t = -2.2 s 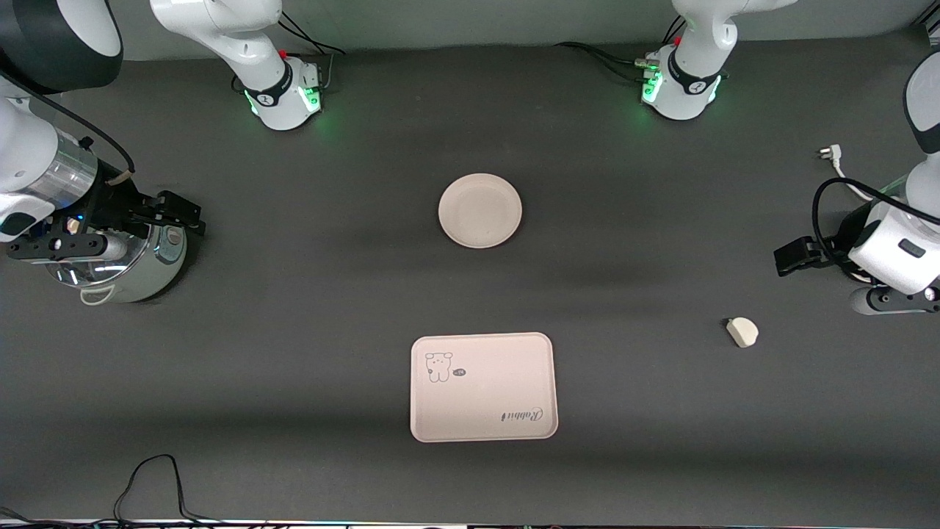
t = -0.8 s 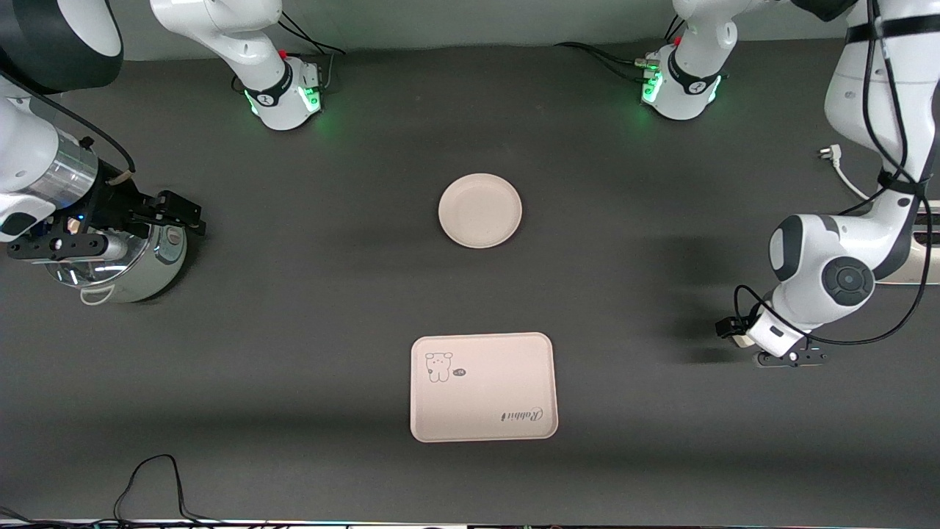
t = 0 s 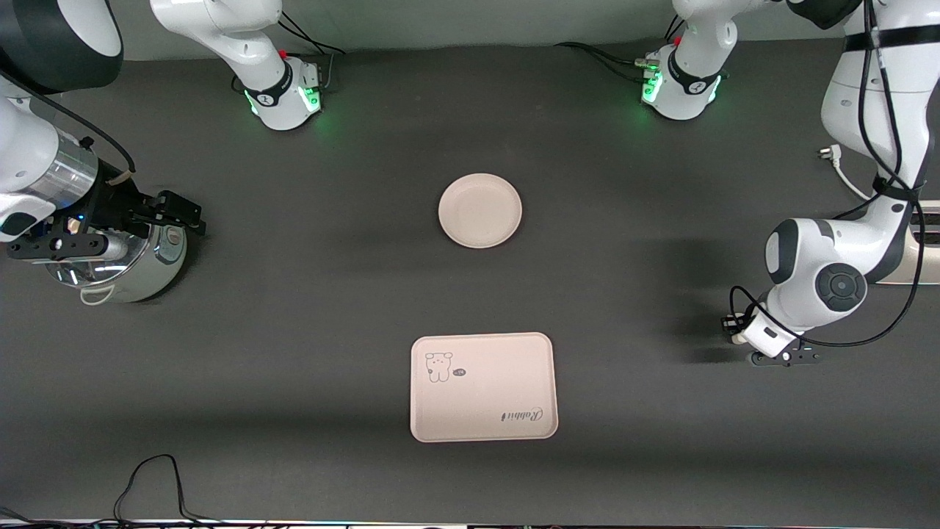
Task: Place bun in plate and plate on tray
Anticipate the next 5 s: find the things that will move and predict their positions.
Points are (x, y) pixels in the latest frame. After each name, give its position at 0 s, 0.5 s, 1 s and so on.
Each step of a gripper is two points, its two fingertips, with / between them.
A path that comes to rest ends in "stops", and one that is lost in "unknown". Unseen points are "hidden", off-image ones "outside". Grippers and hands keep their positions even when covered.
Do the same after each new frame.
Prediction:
small white bun: (742, 332) (646, 290) hidden hidden hidden hidden hidden hidden (464, 229) stops
robot's left gripper: (730, 332)/(742, 331) (640, 288)/(645, 288) (484, 226)/(489, 226) (469, 231)/(475, 231) (452, 228)/(484, 225) (451, 224)/(487, 221) (450, 225)/(486, 222) (469, 242)/(511, 237) (607, 311)/(662, 314) (715, 311)/(770, 308) (767, 280)/(822, 270)
robot's right gripper: (150, 233)/(202, 230) (150, 233)/(202, 230) (150, 233)/(201, 230) (149, 233)/(201, 231) (150, 233)/(201, 231) (139, 224)/(192, 221) (131, 218)/(185, 215) (124, 204)/(179, 200) (177, 201)/(233, 191) (256, 187)/(295, 171) (334, 216)/(360, 202)

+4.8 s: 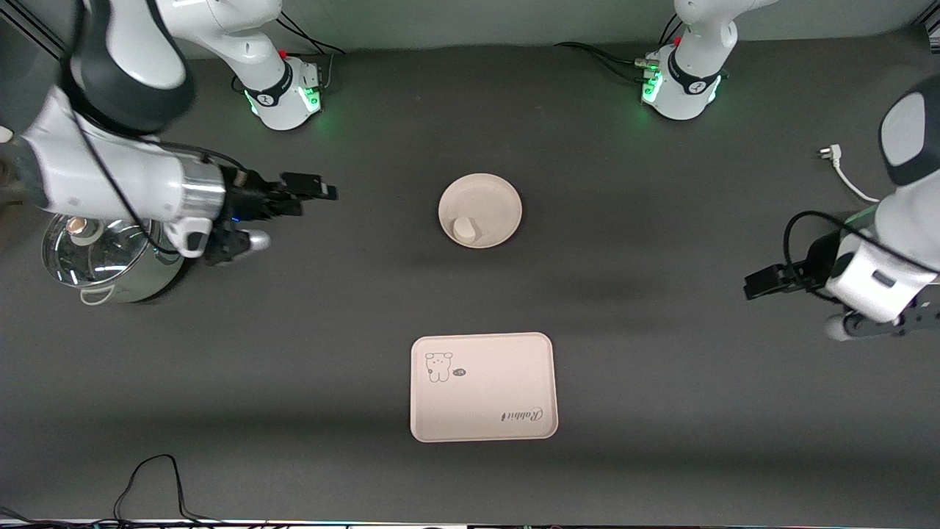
small white bun: (464, 229) (464, 229) (464, 229) (464, 229) (464, 229) (465, 229) (466, 228) (466, 231) (471, 239) (465, 259) (474, 282)
round beige plate: (480, 210) (480, 210) (480, 210) (480, 210) (480, 210) (482, 210) (487, 209) (489, 214) (495, 223) (490, 242) (501, 261)
robot's left gripper: (749, 293)/(804, 286) (778, 248)/(837, 238) (781, 239)/(840, 229) (774, 244)/(832, 235) (772, 245)/(829, 236) (765, 249)/(822, 241) (758, 248)/(817, 243) (748, 246)/(808, 242) (741, 244)/(802, 241) (743, 242)/(804, 240) (744, 236)/(804, 233)
robot's right gripper: (305, 209)/(336, 194) (366, 220)/(386, 206) (421, 214)/(448, 201) (417, 223)/(441, 214) (425, 216)/(450, 208) (434, 218)/(454, 212) (446, 217)/(451, 216) (450, 213)/(451, 213) (453, 224)/(454, 223) (443, 246)/(445, 245) (453, 265)/(455, 264)

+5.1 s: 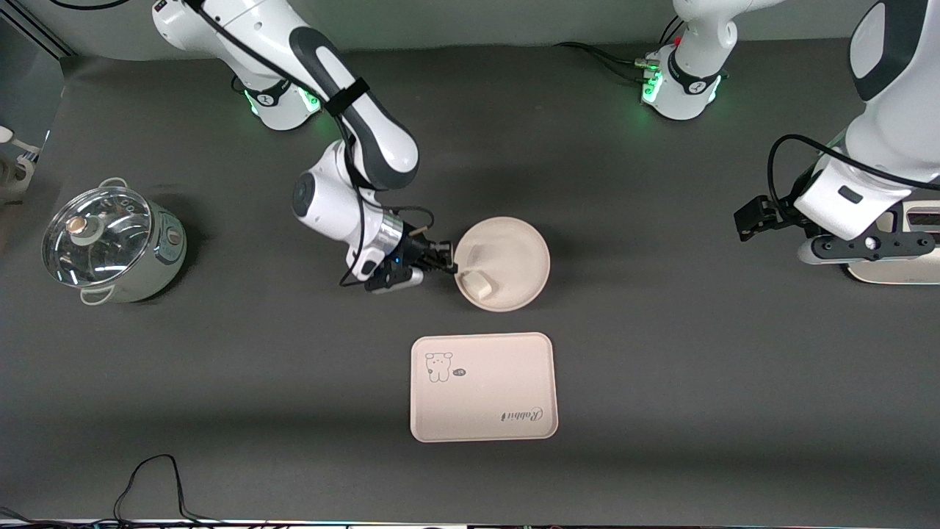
small white bun: (476, 285) (476, 341) (468, 387) (457, 401) stops
round beige plate: (502, 263) (501, 316) (493, 364) (482, 381) stops
robot's right gripper: (453, 269)/(455, 269) (449, 323)/(450, 322) (438, 376)/(440, 376) (435, 385)/(436, 385) (434, 385)/(439, 385) (418, 382)/(447, 380) (381, 377)/(421, 368) (317, 351)/(359, 340) (231, 308)/(272, 299) (159, 261)/(205, 252) (132, 234)/(185, 229)

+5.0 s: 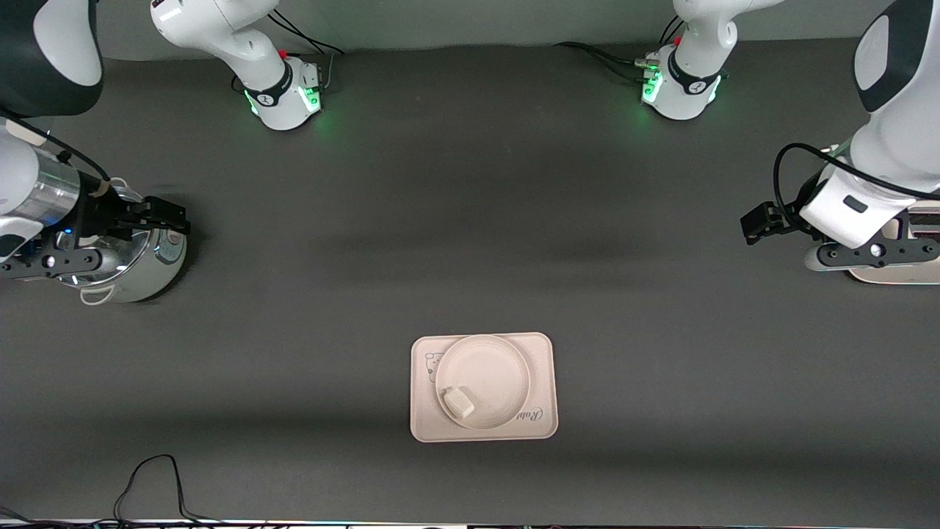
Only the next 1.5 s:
robot's right gripper: (133, 234)/(186, 229) (107, 230)/(160, 228) (116, 221)/(169, 215) (138, 199)/(189, 190)

